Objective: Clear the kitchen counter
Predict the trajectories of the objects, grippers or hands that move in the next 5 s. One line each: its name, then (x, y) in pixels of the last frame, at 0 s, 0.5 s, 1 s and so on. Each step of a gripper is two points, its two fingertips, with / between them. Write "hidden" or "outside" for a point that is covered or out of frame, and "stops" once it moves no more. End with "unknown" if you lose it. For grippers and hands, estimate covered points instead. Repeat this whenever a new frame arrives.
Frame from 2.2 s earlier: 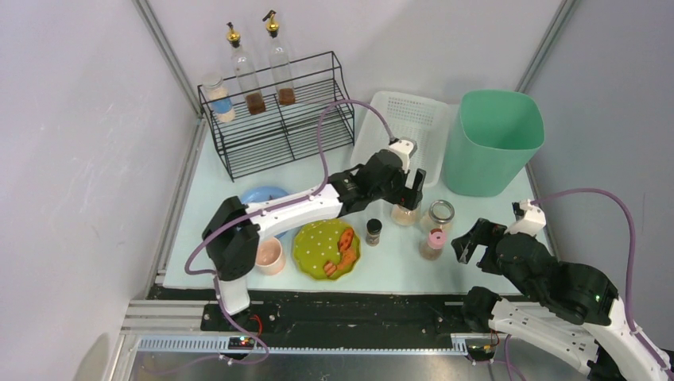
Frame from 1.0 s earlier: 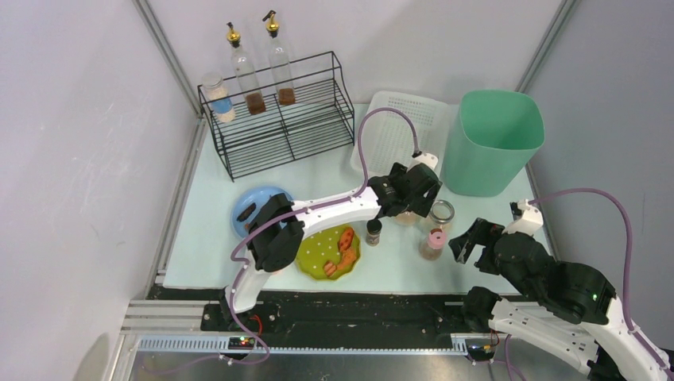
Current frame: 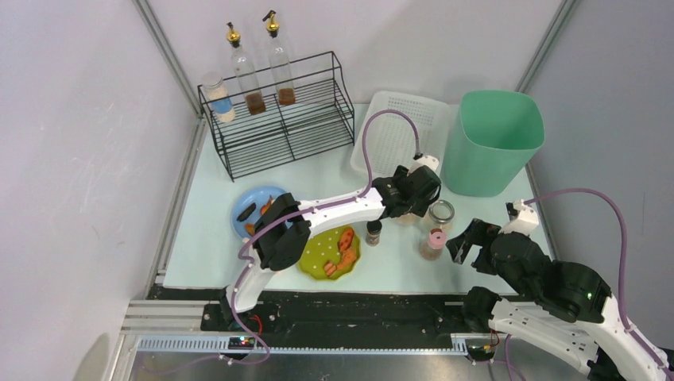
glass jar of beige grains: (405, 209) (399, 209) (388, 189) (353, 139) (304, 117) (261, 112) (240, 116) (234, 119) (234, 119) hidden (234, 119)
robot's left gripper: (400, 193)/(420, 203) (387, 194)/(407, 205) (382, 172)/(404, 183) (341, 122)/(365, 127) (283, 95)/(307, 93) (247, 101)/(270, 97) (217, 107)/(239, 99) (219, 113)/(240, 105) (217, 117)/(245, 108) (221, 110)/(253, 102) (279, 123)/(313, 123)
robot's right gripper: (449, 242)/(480, 249) (447, 242)/(478, 249) (444, 241)/(475, 247) (443, 242)/(473, 247) (435, 242)/(465, 245) (426, 243)/(455, 243) (419, 243)/(448, 241) (418, 242)/(447, 241) (419, 243)/(447, 242) (422, 242)/(451, 242) (434, 237)/(467, 242)

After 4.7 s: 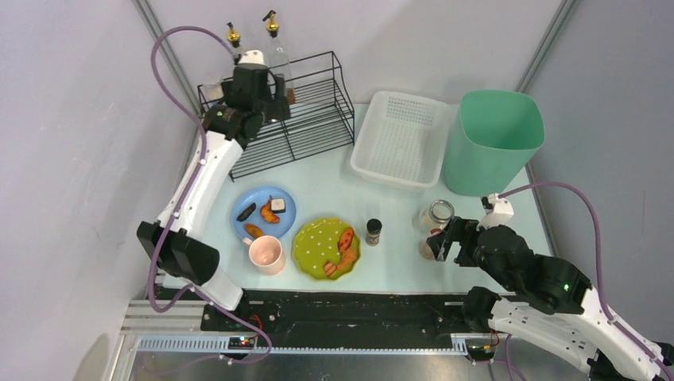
robot's left gripper: (247, 111)/(280, 107) (314, 134)/(347, 139) (380, 174)/(410, 188) (421, 194)/(450, 211) (428, 206)/(456, 223) (432, 202)/(460, 218) (430, 200)/(459, 216) (432, 203)/(456, 217) stops
robot's right gripper: (429, 239)/(459, 240) (438, 236)/(470, 243) (452, 233)/(482, 244) (459, 233)/(487, 242) (460, 235)/(486, 242) (461, 237)/(486, 243) stops

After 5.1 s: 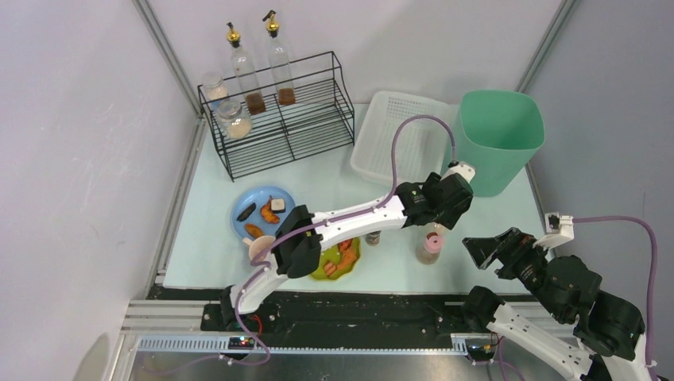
glass jar of white grains: (438, 217) (440, 201) (391, 147) (325, 115) (283, 104) (274, 107) (271, 110) stops
robot's left gripper: (431, 202)/(452, 215) (433, 179)/(455, 193) (374, 118)/(399, 125) (310, 91)/(336, 93) (267, 89)/(291, 87) (262, 97)/(285, 94) (256, 100)/(278, 97) (252, 102)/(276, 98) (237, 101)/(269, 94) (233, 146)/(266, 139) (244, 201)/(275, 199)
robot's right gripper: (466, 238)/(490, 243) (466, 238)/(490, 244) (457, 235)/(482, 240) (432, 238)/(458, 239) (414, 242)/(438, 241) (407, 245)/(431, 242) (405, 244)/(429, 241) (405, 243)/(430, 240) (406, 236)/(434, 234) (398, 225)/(429, 223) (418, 226)/(452, 229)

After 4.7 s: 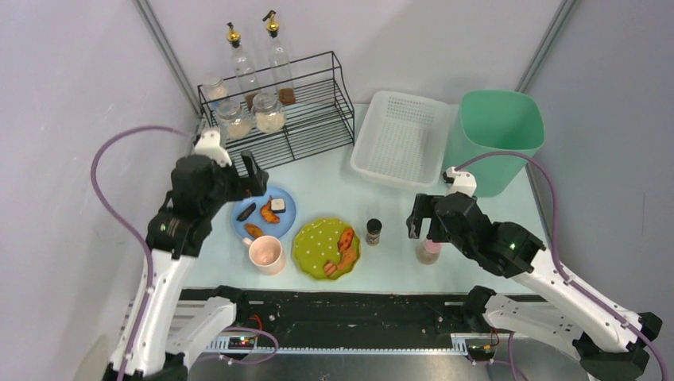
pink-lidded spice shaker: (430, 248) (430, 248) (430, 248) (429, 248) (424, 243) (404, 220) (380, 201) (358, 195) (343, 190) stops
robot's left gripper: (234, 178)/(266, 174) (252, 212)/(280, 212) (256, 213)/(283, 214) (255, 213)/(282, 214) (255, 213)/(282, 214) (256, 213)/(283, 214) (257, 213)/(284, 214) (257, 213)/(284, 214) (258, 214)/(285, 215) (263, 216)/(290, 216) (285, 211)/(314, 209)
robot's right gripper: (409, 221)/(442, 221) (421, 231)/(455, 236) (420, 238)/(453, 244) (420, 237)/(445, 241) (418, 235)/(434, 237) (403, 212)/(419, 214) (363, 181)/(379, 183) (338, 180)/(353, 180) (327, 183)/(352, 183) (338, 173)/(368, 173) (371, 188)/(403, 187)

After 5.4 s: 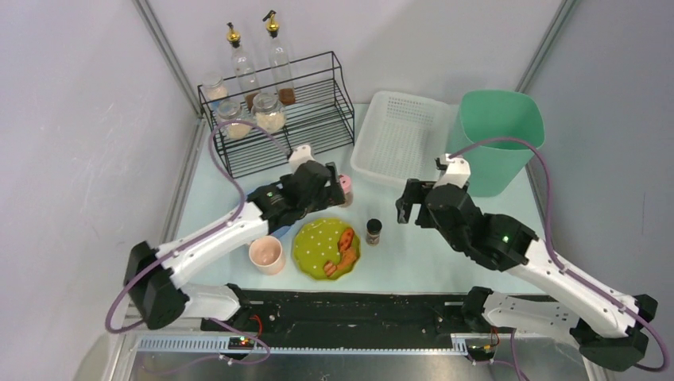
pink-lidded spice shaker: (343, 190) hidden hidden (343, 190) (343, 190) (343, 190) (337, 187) (322, 154) (307, 115) (298, 100) (298, 106)
robot's left gripper: (312, 199)/(341, 192) (347, 197)/(374, 183) (337, 196)/(364, 181) (331, 192)/(355, 178) (332, 185)/(350, 175) (334, 184)/(350, 177) (331, 182)/(345, 179) (314, 151)/(329, 148) (294, 91)/(309, 85) (285, 91)/(299, 86) (289, 100)/(303, 95)
robot's right gripper: (399, 201)/(432, 202) (428, 212)/(460, 214) (428, 219)/(461, 221) (429, 220)/(461, 222) (427, 222)/(460, 223) (428, 222)/(460, 223) (429, 222)/(461, 224) (428, 223)/(460, 224) (426, 224)/(458, 224) (422, 225)/(453, 225) (418, 227)/(449, 226)

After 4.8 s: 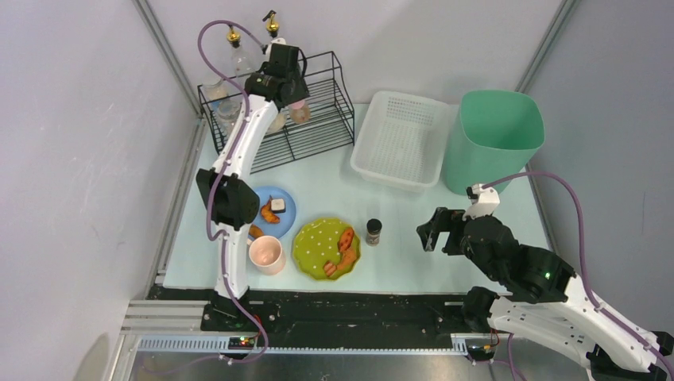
robot's left gripper: (288, 98)/(302, 93) (288, 100)/(303, 95) (280, 102)/(309, 94) (287, 103)/(320, 98) (319, 158)/(352, 164) (338, 202)/(370, 210) (355, 221)/(387, 223) (364, 225)/(395, 224) (367, 226)/(389, 226) (370, 225)/(384, 226) (367, 219)/(380, 221)
robot's right gripper: (419, 228)/(450, 227) (418, 227)/(449, 227) (417, 229)/(448, 227) (420, 231)/(451, 231) (428, 237)/(460, 240) (430, 238)/(462, 244) (429, 238)/(461, 244) (427, 239)/(460, 244) stops

